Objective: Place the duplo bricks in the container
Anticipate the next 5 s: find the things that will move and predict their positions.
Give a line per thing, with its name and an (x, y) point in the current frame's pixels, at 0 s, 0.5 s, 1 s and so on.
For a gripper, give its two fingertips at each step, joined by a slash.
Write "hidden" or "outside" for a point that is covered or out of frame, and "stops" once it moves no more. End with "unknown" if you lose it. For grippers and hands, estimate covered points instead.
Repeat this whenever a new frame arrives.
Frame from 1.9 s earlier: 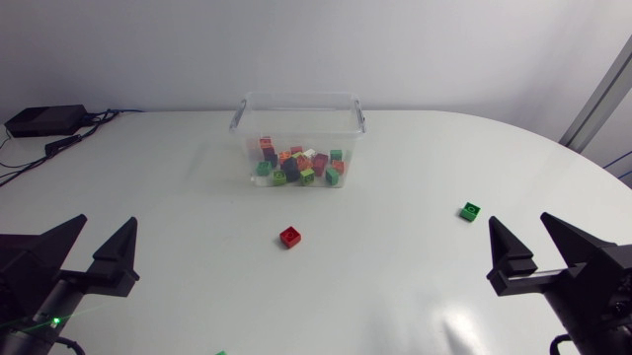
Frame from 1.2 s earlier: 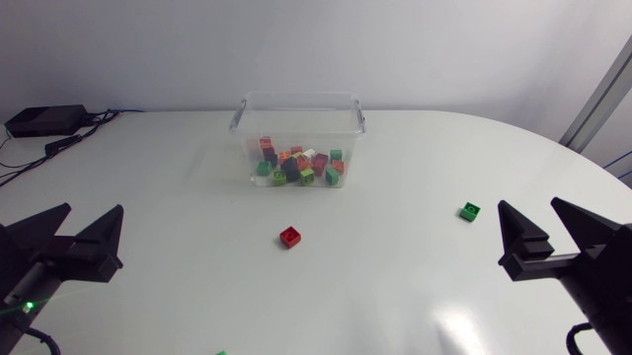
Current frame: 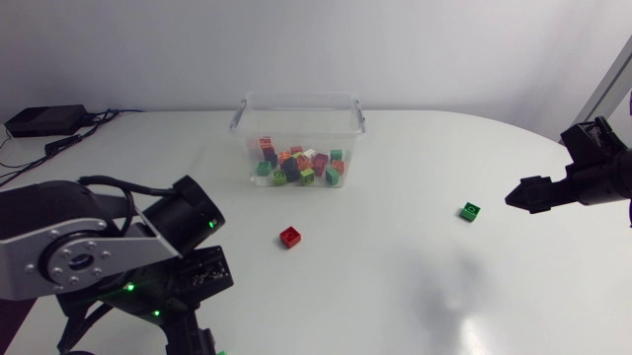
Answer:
light green duplo brick: (221, 353) (221, 353) hidden hidden hidden (252, 148) (253, 140) (261, 117) hidden (275, 164) (275, 164)
dark green duplo brick: (470, 212) (470, 212) (470, 212) (470, 212) (470, 212) (470, 212) (469, 211) (461, 187) (439, 161) (410, 111) (376, 69)
robot's left gripper: (197, 298)/(210, 350) (198, 341)/outside (210, 353)/outside (215, 339)/outside (240, 244)/(249, 258) (246, 169)/(258, 180) (243, 143)/(256, 151) (251, 122)/(265, 129) (251, 90)/(264, 93) (247, 88)/(275, 93) (216, 101)/(255, 111)
robot's right gripper: (498, 205)/(538, 199) (495, 191)/(526, 186) (498, 188)/(528, 181) (487, 206)/(503, 191) (469, 217)/(481, 199) (465, 226)/(475, 208) (464, 222)/(469, 213) (461, 216)/(464, 210) (431, 178)/(435, 170) (402, 138)/(407, 129) (365, 78)/(374, 72)

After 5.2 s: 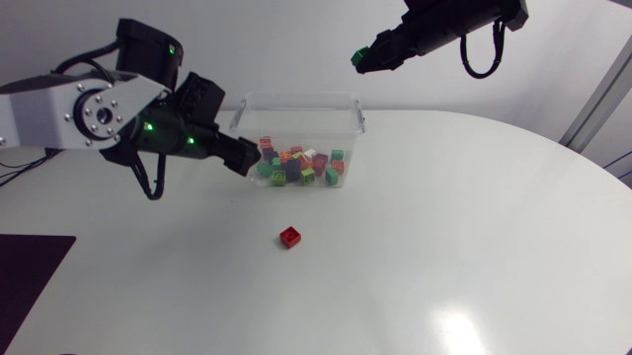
dark green duplo brick: (361, 58) (337, 66) (329, 103) (325, 148) (324, 166) stops
red duplo brick: (290, 237) (290, 237) (290, 237) (290, 237) (289, 236) (287, 236) (274, 201) (256, 151) (253, 123) hidden hidden
robot's left gripper: (226, 145)/(262, 162) (255, 193)/(284, 218) (264, 222)/(288, 248) (273, 220)/(294, 244) (278, 227)/(296, 249) (284, 235)/(292, 245) (273, 198)/(283, 208) (257, 150)/(269, 158) (248, 91)/(262, 97) (266, 77)/(280, 82) (275, 62)/(299, 69)
robot's right gripper: (355, 74)/(364, 69) (334, 77)/(344, 73) (317, 85)/(342, 76) (347, 70)/(379, 60) (415, 73)/(451, 61) (475, 110)/(520, 93) (500, 154)/(553, 137) (500, 182)/(556, 173) (492, 192)/(548, 186) (476, 212)/(533, 201) (489, 214)/(548, 203)

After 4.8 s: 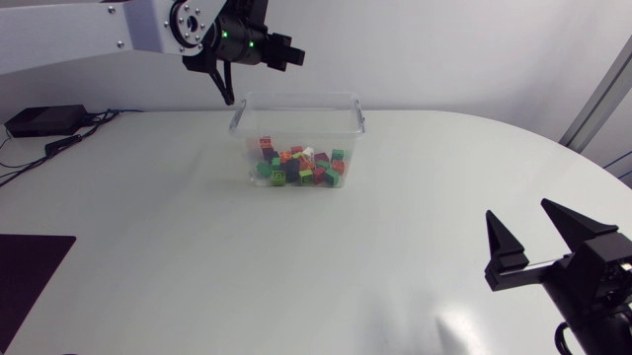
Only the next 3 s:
robot's left gripper: (273, 55)/(290, 60) (266, 69)/(301, 78) (216, 28)/(262, 45) (137, 44)/(197, 65) (68, 89)/(140, 111) (59, 164)/(126, 178) (82, 220)/(137, 223)
robot's right gripper: (480, 215)/(537, 204) (494, 214)/(555, 204) (494, 214)/(557, 203) (487, 222)/(548, 210) (487, 224)/(547, 213) (489, 223)/(548, 215) (493, 221)/(548, 219)

